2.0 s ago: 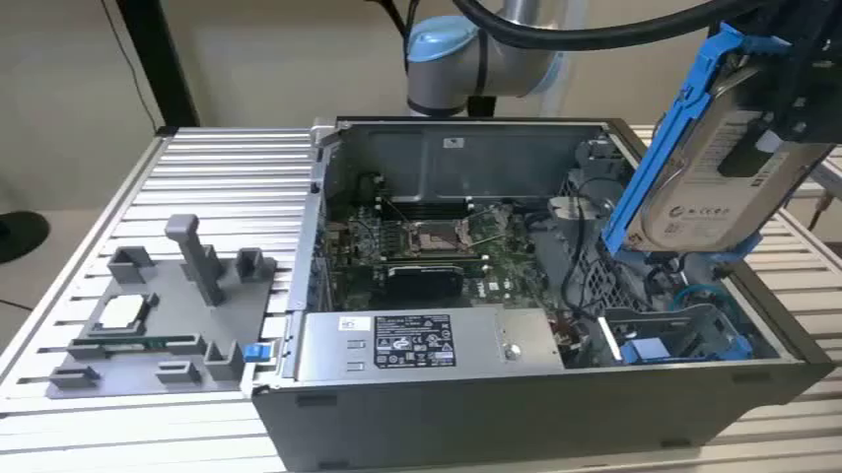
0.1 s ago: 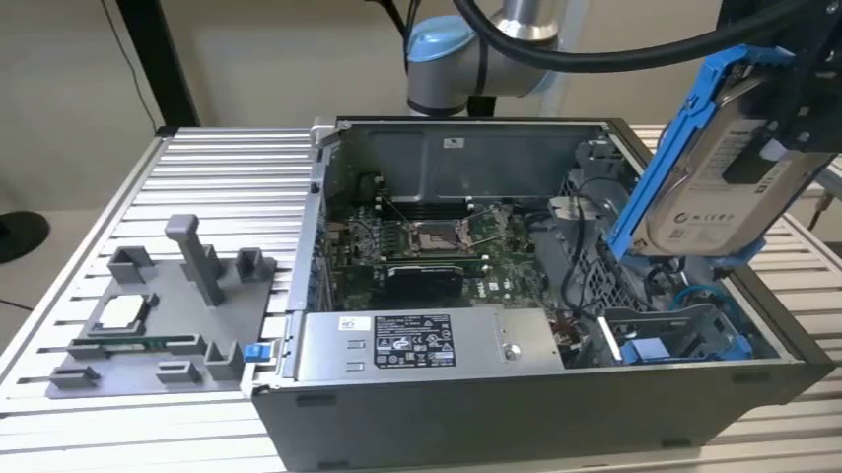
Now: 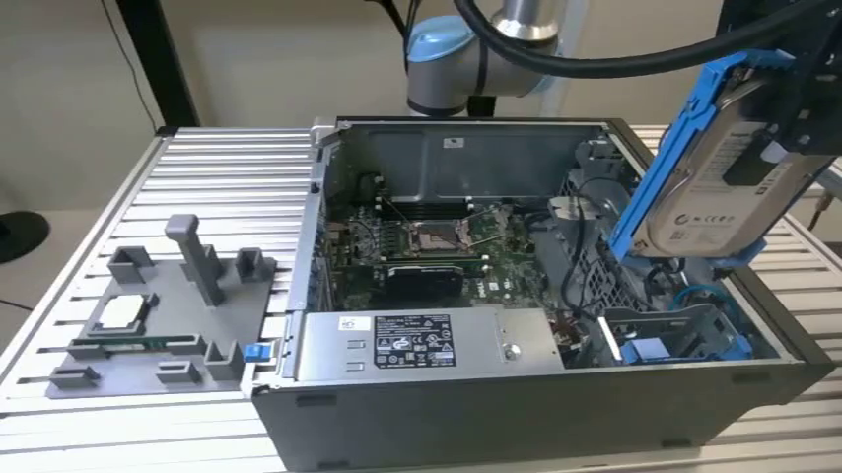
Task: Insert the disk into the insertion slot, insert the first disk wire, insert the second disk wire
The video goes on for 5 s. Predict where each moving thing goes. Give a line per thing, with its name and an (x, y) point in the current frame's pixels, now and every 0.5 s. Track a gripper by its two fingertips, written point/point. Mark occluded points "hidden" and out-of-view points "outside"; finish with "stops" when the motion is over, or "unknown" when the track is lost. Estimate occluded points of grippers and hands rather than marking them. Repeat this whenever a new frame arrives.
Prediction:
hard disk in blue caddy: (728, 166) (732, 172) (733, 177) (736, 184) (737, 191) (738, 200) (737, 212) (737, 224) (732, 234) (722, 240) (716, 249)
gripper: (701, 121)/(785, 195) (705, 128)/(789, 202) (706, 133)/(790, 207) (706, 139)/(790, 214) (708, 144)/(792, 219) (711, 152)/(795, 227) (715, 161)/(798, 237) (715, 175)/(798, 254) (709, 185)/(790, 266) (704, 192)/(785, 275) (699, 201)/(776, 285)

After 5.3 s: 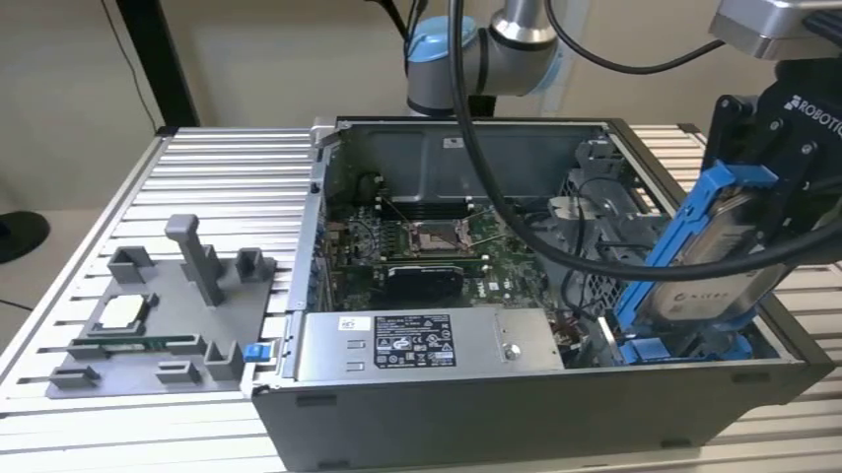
hard disk in blue caddy: (712, 255) (708, 257) (705, 259) (702, 261) (698, 264) (695, 267) (695, 268) (694, 270) (692, 274) (690, 278) (688, 281)
gripper: (697, 205)/(772, 289) (692, 206)/(764, 288) (690, 209)/(763, 290) (687, 212)/(759, 293) (685, 214)/(756, 294) (682, 216)/(751, 296) (681, 218)/(748, 298) (684, 222)/(751, 304) (687, 224)/(753, 309) (685, 225)/(750, 310) (682, 228)/(744, 313)

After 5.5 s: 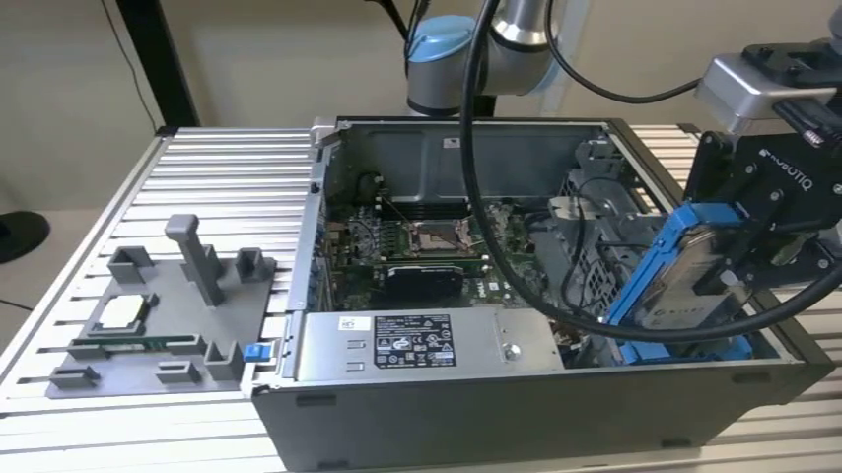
hard disk in blue caddy: (685, 285) (649, 345) (642, 357) stops
gripper: (679, 225)/(739, 310) (676, 226)/(733, 311) (676, 225)/(733, 310) (674, 215)/(729, 300) (662, 206)/(711, 291) (655, 204)/(700, 288) (656, 225)/(678, 269) (655, 240)/(655, 240) (656, 241)/(656, 241) (649, 195)/(686, 280) (652, 197)/(690, 283)

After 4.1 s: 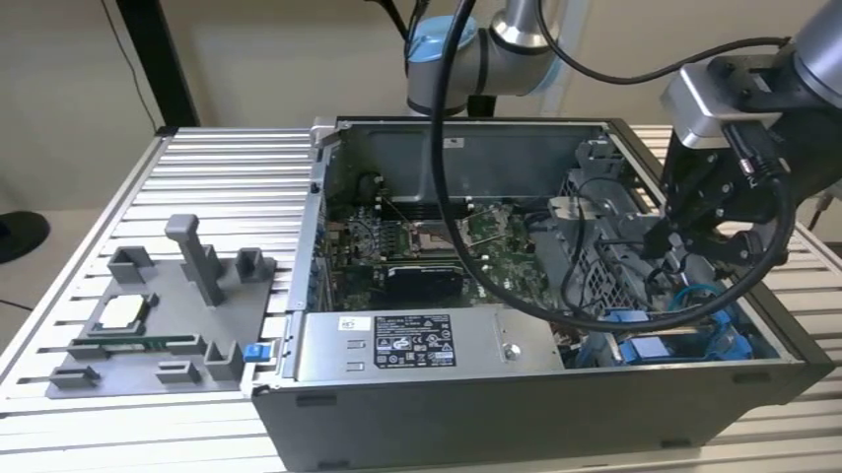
black disk wire: (631, 242) (632, 244) (634, 245) (634, 247) (634, 248) (634, 250) (636, 252) (639, 258) (643, 264) (648, 272) (649, 273)
gripper: (656, 241)/(656, 241) (650, 195)/(687, 281) (653, 198)/(691, 285) (653, 206)/(691, 293) (654, 232)/(674, 277) (659, 257)/(659, 257) (665, 260)/(665, 260) (674, 276)/(674, 276) (683, 292)/(683, 292) (694, 308)/(694, 308) (702, 319)/(702, 319)

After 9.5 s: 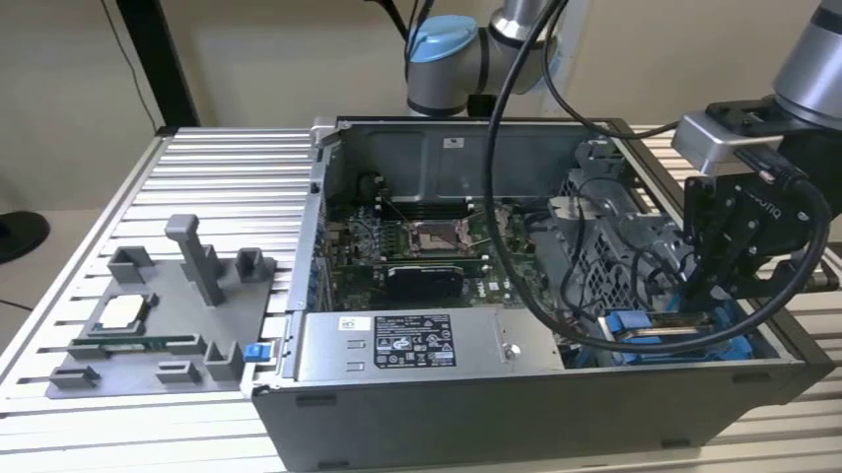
gripper: (697, 298)/(697, 298) (696, 299)/(696, 299) (696, 298)/(696, 298) (696, 298)/(696, 298) (697, 301)/(697, 301) (696, 301)/(696, 301) (695, 302)/(695, 302) (693, 305)/(693, 305) (691, 308)/(691, 308) (676, 259)/(731, 332) (684, 246)/(743, 320)

